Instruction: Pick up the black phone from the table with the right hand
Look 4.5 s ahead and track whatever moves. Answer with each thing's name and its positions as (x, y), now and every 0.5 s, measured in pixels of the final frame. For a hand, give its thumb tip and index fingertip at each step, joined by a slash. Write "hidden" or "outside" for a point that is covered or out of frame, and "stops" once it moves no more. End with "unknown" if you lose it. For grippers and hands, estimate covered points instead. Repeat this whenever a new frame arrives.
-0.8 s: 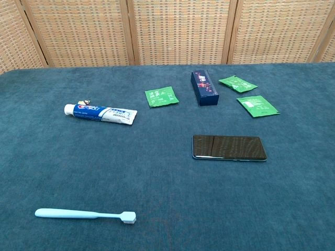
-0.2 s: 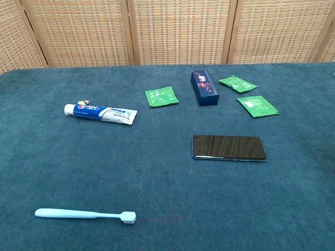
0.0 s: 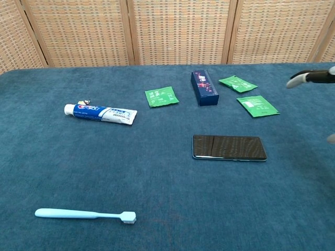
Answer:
black smartphone with light blue back: (229, 147) (229, 147) (229, 147) (229, 148) (226, 148) (207, 141) (204, 129) (240, 123) (284, 125) (287, 139)
five-fingered robot hand: (328, 140)/(288, 86) (234, 149)/(209, 112) (224, 156)/(204, 121) (216, 162)/(199, 130) (213, 164)/(199, 135) (196, 153)/(183, 122) (198, 132)/(191, 99) (243, 118)/(241, 89) (294, 113)/(293, 87) outside

